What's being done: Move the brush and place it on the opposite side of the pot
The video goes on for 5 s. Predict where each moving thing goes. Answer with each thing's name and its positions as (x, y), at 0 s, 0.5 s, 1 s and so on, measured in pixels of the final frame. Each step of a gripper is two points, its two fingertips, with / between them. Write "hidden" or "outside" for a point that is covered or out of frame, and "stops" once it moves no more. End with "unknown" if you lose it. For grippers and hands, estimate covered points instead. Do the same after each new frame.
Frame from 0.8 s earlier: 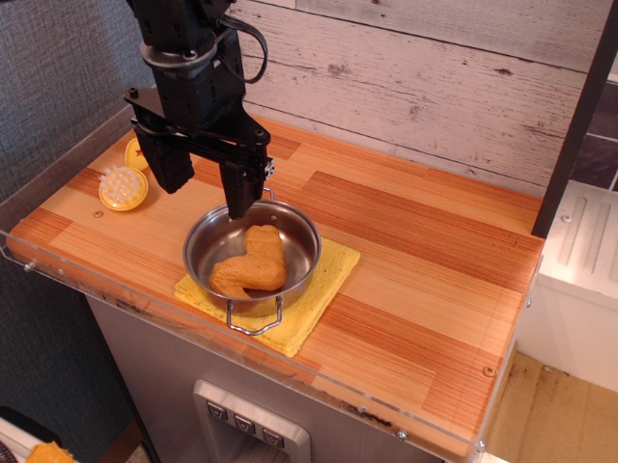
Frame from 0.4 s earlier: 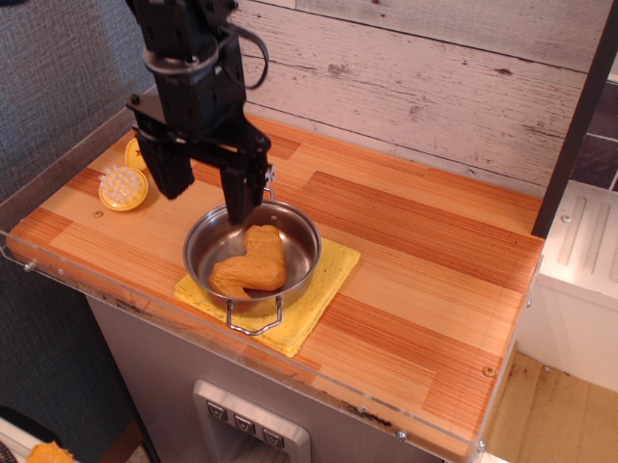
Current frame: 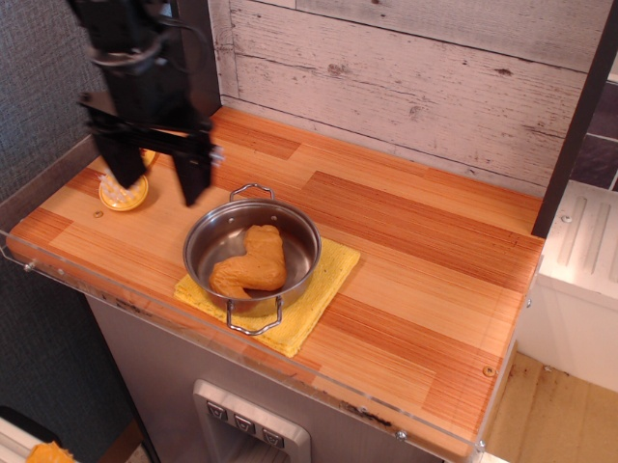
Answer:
yellow brush: (129, 176) (128, 170) (127, 164) (126, 158) (184, 132) (279, 109) (431, 149) (427, 208) (417, 228) (413, 235) (413, 235)
black robot gripper: (128, 186)/(191, 204) (120, 191)/(174, 204) (112, 196)/(157, 205) (103, 201)/(140, 205) (157, 180)/(193, 186) (246, 159)/(284, 170) (390, 191)/(433, 208) (387, 245)/(430, 262) (371, 247)/(430, 272) (324, 224)/(389, 250) (258, 183)/(322, 206)

